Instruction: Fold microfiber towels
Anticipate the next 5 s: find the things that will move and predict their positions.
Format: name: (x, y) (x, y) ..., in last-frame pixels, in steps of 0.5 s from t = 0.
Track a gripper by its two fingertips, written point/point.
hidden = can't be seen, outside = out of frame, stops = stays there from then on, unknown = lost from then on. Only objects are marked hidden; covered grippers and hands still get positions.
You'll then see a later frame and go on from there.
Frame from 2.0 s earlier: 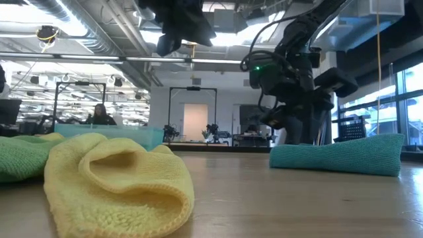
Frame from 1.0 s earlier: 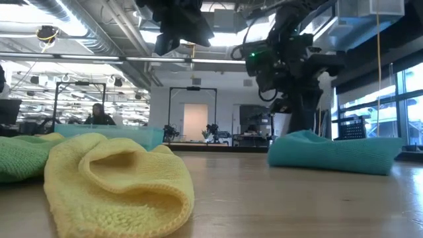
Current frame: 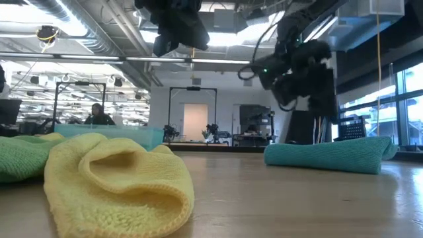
teal microfiber towel: (332, 155) (332, 155) (332, 155) (332, 155) (332, 154) (331, 153) (332, 153) (330, 153) (325, 152) (300, 141) (291, 144)
robot's left gripper: (206, 47)/(208, 43) (204, 50)/(205, 46) (204, 50)/(206, 46) (204, 50)/(206, 46) (205, 53)/(207, 48) (205, 54)/(207, 50) (205, 54)/(207, 50) (205, 54)/(207, 50) (205, 53)/(207, 49) (213, 52)/(216, 48) (213, 53)/(215, 50)
robot's right gripper: (333, 112)/(335, 124) (399, 127)/(406, 139) (391, 147)/(412, 162) (361, 144)/(383, 167) (364, 130)/(382, 152) (365, 123)/(377, 138) (366, 124)/(378, 139) (336, 140)/(347, 153) (350, 137)/(355, 146) (288, 107)/(288, 108) (282, 93)/(282, 95)

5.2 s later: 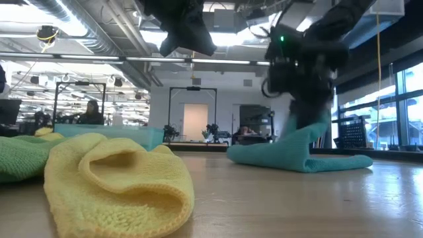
teal microfiber towel: (295, 151) (308, 152) (322, 153) (339, 154) (354, 155) (354, 159) (354, 159) (352, 159) (346, 158) (331, 156) (272, 143)
robot's left gripper: (213, 53)/(215, 50) (212, 53)/(214, 49) (213, 52)/(215, 49) (213, 51)/(215, 48) (204, 61)/(206, 58) (202, 66)/(204, 63) (202, 62)/(204, 59) (189, 70)/(190, 67) (190, 70)/(191, 68) (189, 71)/(191, 68) (177, 62)/(179, 59)
robot's right gripper: (298, 130)/(298, 131) (317, 139)/(316, 140) (344, 155)/(344, 155) (369, 162)/(371, 164) (348, 128)/(356, 136) (387, 125)/(415, 133) (387, 132)/outside (367, 170)/outside (355, 169)/(399, 176) (353, 164)/(365, 166) (282, 128)/(283, 129)

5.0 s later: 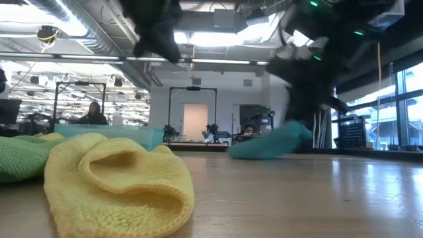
teal microfiber towel: (272, 143) (235, 111) (214, 83) (210, 75) (210, 73) (209, 71) (201, 67) (180, 68) (118, 88) (100, 112) (98, 124)
robot's left gripper: (177, 62)/(179, 59) (186, 23)/(187, 18) (202, 34)/(200, 37) (199, 44)/(198, 49) (208, 53)/(208, 60) (210, 52)/(212, 60) (204, 51)/(207, 58) (183, 47)/(183, 47) (118, 71)/(118, 71) (108, 91)/(108, 91) (113, 116)/(113, 116)
robot's right gripper: (282, 128)/(283, 129) (241, 86)/(241, 86) (226, 64)/(226, 65) (221, 52)/(221, 52) (220, 50)/(220, 51) (219, 48)/(220, 49) (219, 47)/(219, 48) (218, 45)/(221, 52) (219, 42)/(222, 53) (219, 39)/(222, 51) (219, 38)/(222, 50)

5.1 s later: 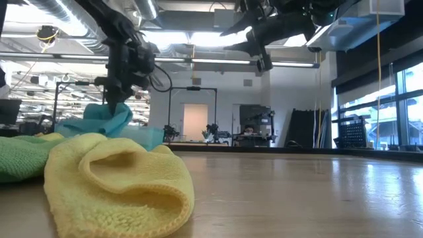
teal microfiber towel: (97, 127) (109, 132) (110, 134) (110, 136) (110, 136) (110, 136) (110, 136) (111, 136) (110, 137) (108, 138) (107, 138)
robot's left gripper: (117, 118)/(117, 118) (124, 125)/(124, 125) (132, 126)/(132, 127) (133, 121)/(131, 124) (149, 119)/(149, 118) (167, 121)/(168, 122) (137, 124)/(137, 126) (156, 133)/(154, 136) (146, 120)/(145, 123) (131, 119)/(132, 122) (122, 120)/(124, 123)

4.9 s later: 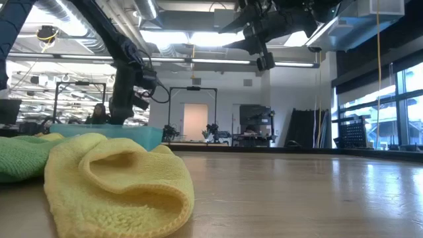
yellow microfiber towel: (118, 187) (118, 187) (118, 187) (118, 187) (118, 187) (118, 187) (140, 176) (200, 169) (281, 175) (297, 176) (297, 176)
robot's left gripper: (117, 129)/(118, 132) (140, 79)/(143, 78) (131, 53)/(132, 49) (115, 23)/(117, 15) (102, 35)/(101, 26) (102, 32)/(101, 22) (104, 35)/(105, 26) (108, 38)/(110, 30) (127, 40)/(130, 33) (189, 1)/outside outside
robot's right gripper: (218, 34)/(222, 46) (222, 33)/(224, 46) (222, 38)/(223, 53) (157, 58)/(159, 74) (117, 116)/(123, 129) (127, 136)/(133, 149) (144, 116)/(144, 117) (295, 123)/(295, 123) (391, 149)/(390, 149) (384, 121)/(372, 128) (393, 79)/(369, 87)

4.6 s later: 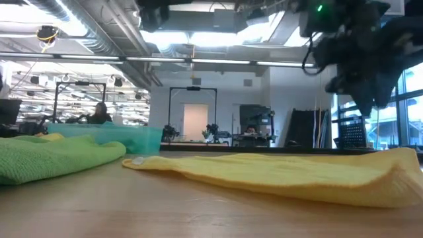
yellow microfiber towel: (297, 176) (297, 176) (297, 176) (297, 176) (297, 177) (297, 179) (305, 168) (313, 157) (299, 152) (271, 133) (228, 133)
robot's left gripper: outside outside (365, 39)/outside (362, 135)/outside (352, 155)/(410, 153) (358, 191)/(416, 211) (414, 178)/outside outside (349, 64)/(350, 64) (267, 52)/(267, 52) (200, 60)/(200, 60)
robot's right gripper: (381, 109)/(367, 116) (402, 87)/(377, 95) (406, 95)/(373, 105) (402, 96)/(369, 106) (400, 97)/(368, 106) (400, 97)/(368, 106) (400, 97)/(368, 106) (409, 93)/(374, 104) outside/(410, 95) outside/(384, 96) (330, 55)/(304, 61)

